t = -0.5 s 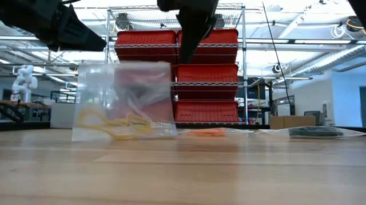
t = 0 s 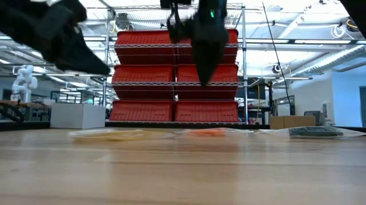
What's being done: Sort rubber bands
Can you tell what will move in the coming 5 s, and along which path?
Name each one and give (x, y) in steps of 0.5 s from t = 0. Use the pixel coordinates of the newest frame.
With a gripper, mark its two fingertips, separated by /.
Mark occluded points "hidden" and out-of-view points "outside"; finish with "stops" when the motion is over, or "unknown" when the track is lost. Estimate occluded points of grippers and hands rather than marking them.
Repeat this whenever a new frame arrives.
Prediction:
clear bag of yellow rubber bands: (119, 134) (117, 134) (115, 134) (112, 134) (103, 135) (95, 135) (91, 135) stops
robot's left gripper: (108, 66)/(108, 63) (106, 116)/(106, 116) (103, 132)/(103, 132) (115, 107)/(115, 107) (98, 137)/(98, 137) (93, 118)/(93, 118) (102, 92)/(102, 92) (105, 60)/(105, 60) (114, 29)/(113, 29) (102, 47)/(102, 47) (96, 40)/(96, 40)
robot's right gripper: (199, 78)/(199, 78) (203, 117)/(204, 116) (210, 134)/(210, 134) (202, 126)/(202, 126) (244, 127)/(244, 127) (282, 107)/(282, 107) (292, 133)/(292, 133) (283, 101)/(283, 101) (261, 71)/(261, 71) (283, 46)/(283, 46) (283, 34)/(283, 34)

